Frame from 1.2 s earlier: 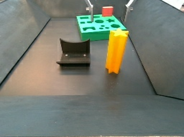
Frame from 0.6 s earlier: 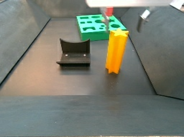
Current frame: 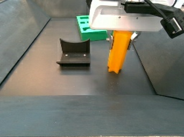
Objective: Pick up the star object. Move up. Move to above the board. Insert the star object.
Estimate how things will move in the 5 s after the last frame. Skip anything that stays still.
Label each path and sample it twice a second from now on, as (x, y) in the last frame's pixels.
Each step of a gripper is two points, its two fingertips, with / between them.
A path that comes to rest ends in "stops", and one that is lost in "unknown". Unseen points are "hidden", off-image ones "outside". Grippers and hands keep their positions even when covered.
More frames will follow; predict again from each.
yellow star peg: (118, 51) (120, 50) (121, 46) (126, 36) (135, 23) (133, 14) (128, 7) (122, 0) hidden hidden hidden
gripper: (114, 48)/(124, 49) (114, 48)/(125, 48) (115, 46)/(126, 46) (118, 32)/(130, 33) (129, 17)/(143, 18) outside outside outside outside outside outside

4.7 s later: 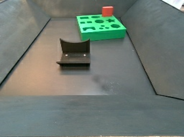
yellow star peg: hidden hidden (116, 0) (115, 1) (115, 2) (114, 4) (114, 5) (113, 7) (113, 8) (112, 9) (114, 10)
gripper: outside outside outside outside outside outside outside/(119, 1) (112, 2)/(118, 3) (111, 3)/(117, 4) (110, 6)/(116, 7) (110, 6)/(116, 8)

